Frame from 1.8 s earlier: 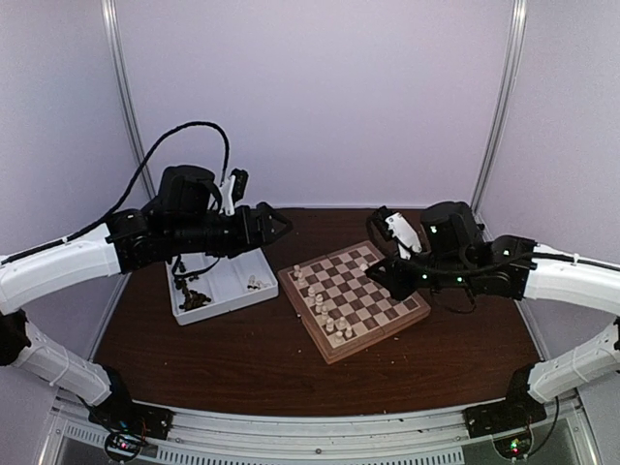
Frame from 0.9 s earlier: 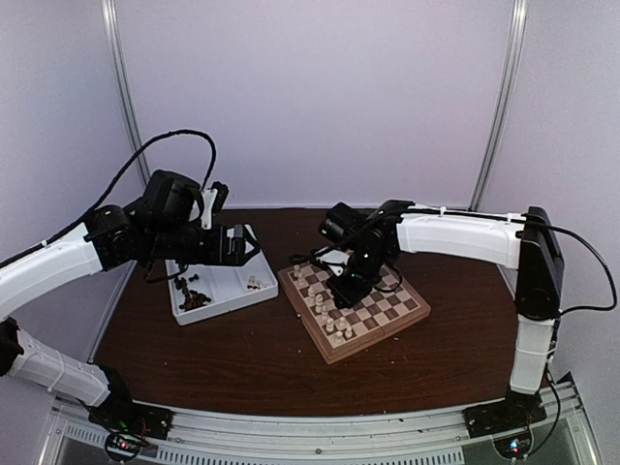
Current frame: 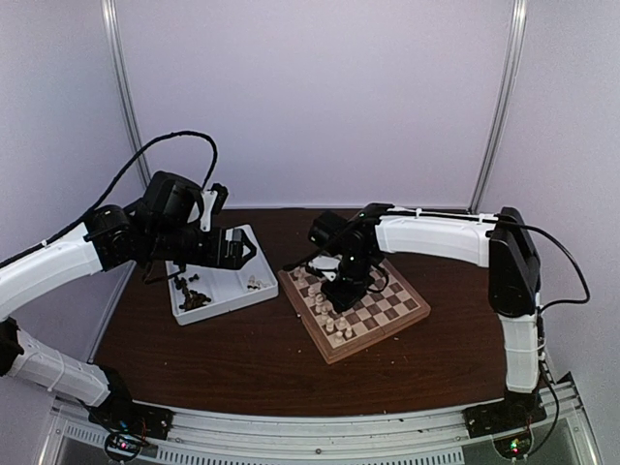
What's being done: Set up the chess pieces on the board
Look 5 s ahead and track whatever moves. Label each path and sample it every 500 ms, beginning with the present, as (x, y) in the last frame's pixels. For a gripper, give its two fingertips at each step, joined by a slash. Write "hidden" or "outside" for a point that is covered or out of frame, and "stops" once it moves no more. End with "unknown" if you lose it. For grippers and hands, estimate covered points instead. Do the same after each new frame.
robot's left gripper: (218, 248)/(254, 251) (218, 248)/(254, 251) (216, 249)/(253, 251) (215, 250)/(252, 252) (214, 251)/(250, 254) (226, 251)/(250, 255) (247, 262)/(264, 265) (242, 275)/(253, 277) (245, 275)/(254, 277) stops
robot's right gripper: (340, 309)/(342, 307) (341, 309)/(343, 307) (339, 310)/(342, 308) (337, 312)/(343, 306) (336, 308)/(342, 302) (363, 282)/(370, 275) (402, 314)/(410, 307) (414, 315)/(423, 307) stops

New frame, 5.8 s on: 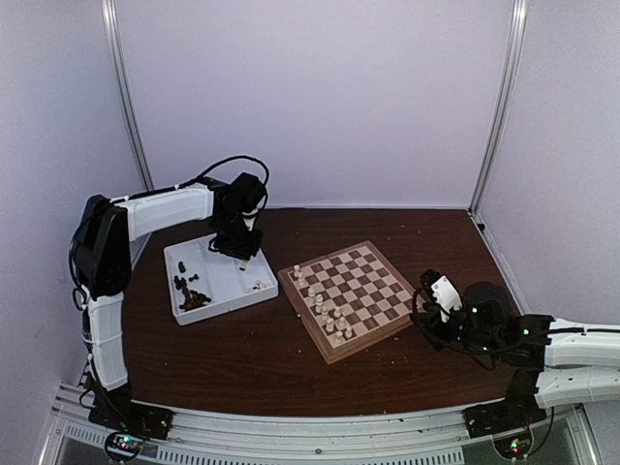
tall white chess piece: (243, 264) (260, 251) (297, 247) (346, 246) (353, 251) (356, 251) (360, 252) (369, 263) (365, 276) (359, 283) (353, 283)
robot's left gripper: (244, 258)/(248, 259) (255, 250)/(259, 250) (320, 246)/(322, 246) (350, 234)/(352, 234) (358, 239)/(360, 240) (361, 238)/(363, 238) (359, 240)/(367, 241) (351, 253)/(361, 252) (354, 266)/(363, 264) (358, 273)/(365, 272) (359, 275)/(364, 274)
robot's right gripper: (411, 316)/(423, 306) (404, 314)/(416, 304) (360, 268)/(371, 260) (354, 260)/(364, 256) (351, 261)/(360, 258) (351, 258)/(355, 257) (353, 264)/(357, 262) (366, 286)/(368, 282) (361, 294)/(363, 290) (356, 296)/(358, 292) (353, 293)/(355, 289)

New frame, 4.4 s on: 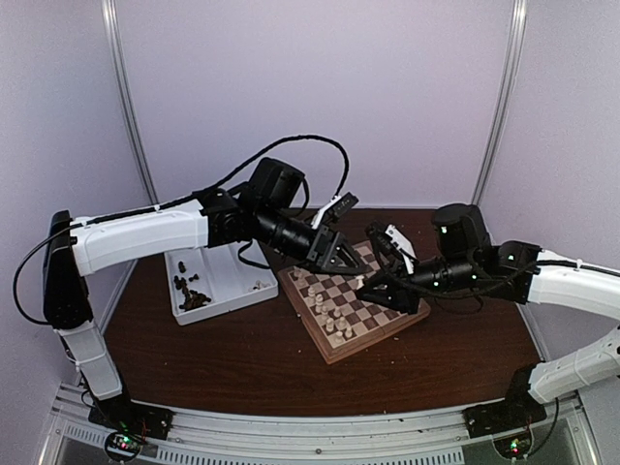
tall white chess piece: (359, 283) (356, 283) (335, 282) (313, 280) (294, 279) hidden hidden hidden hidden hidden hidden
robot's left gripper: (357, 272)/(365, 271) (359, 274)/(365, 273) (359, 275)/(361, 274) (324, 270)/(327, 270) (294, 266)/(298, 268) (295, 267)/(298, 269) (296, 270)/(300, 272) (297, 273)/(301, 274) (300, 280)/(303, 282) stops
robot's right gripper: (357, 294)/(359, 291) (353, 292)/(355, 289) (352, 294)/(356, 288) (379, 306)/(390, 288) (404, 320)/(422, 302) (404, 321)/(429, 297) stops

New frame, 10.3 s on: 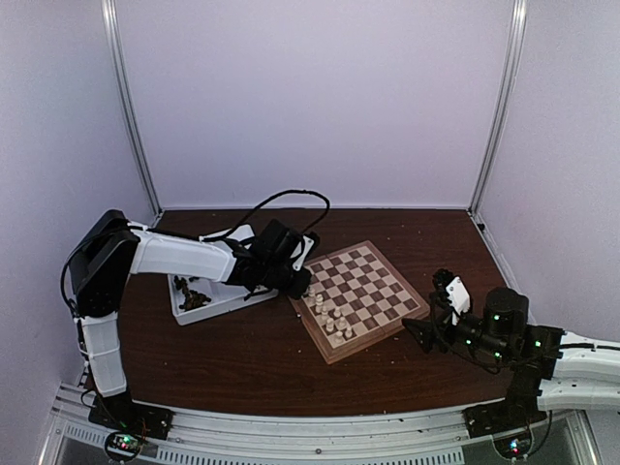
robot's left gripper: (302, 279)/(308, 282) (303, 262)/(311, 267) (279, 240)/(289, 243) (252, 261)/(263, 265) (252, 277)/(262, 279) (257, 279)/(267, 280) (253, 283)/(261, 284) (255, 277)/(255, 277) (253, 275)/(264, 276) (252, 281)/(265, 282) (253, 286)/(266, 287)

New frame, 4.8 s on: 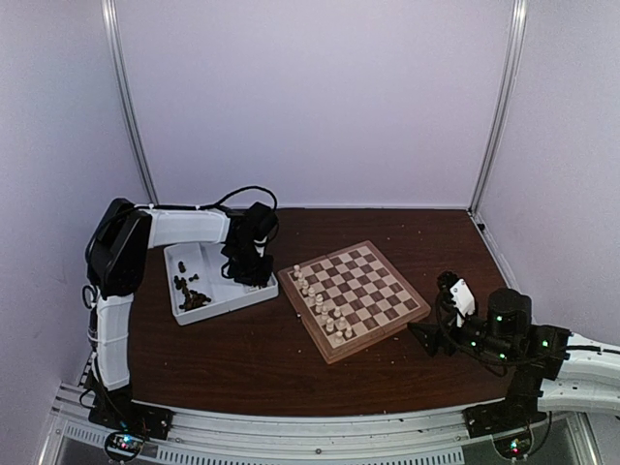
white pawn: hidden (258, 285) (257, 285) (257, 284) (257, 284) (256, 284) (252, 282) (244, 276) (243, 274) (246, 278) (248, 280)
robot's left gripper: (253, 284)/(266, 285) (253, 286)/(265, 287) (256, 284)/(261, 285) (251, 267)/(259, 268) (252, 278)/(266, 281) (251, 282)/(267, 286) (253, 282)/(262, 285) (247, 273)/(256, 275) (247, 269)/(256, 271) (248, 275)/(257, 276) (253, 277)/(262, 277)
robot's right gripper: (408, 326)/(436, 301) (409, 325)/(436, 301) (409, 324)/(436, 300) (409, 325)/(436, 300) (408, 326)/(435, 301) (408, 326)/(435, 301) (408, 326)/(435, 301) (408, 326)/(435, 301) (406, 329)/(433, 302) (404, 331)/(431, 304) (370, 314)/(395, 287)

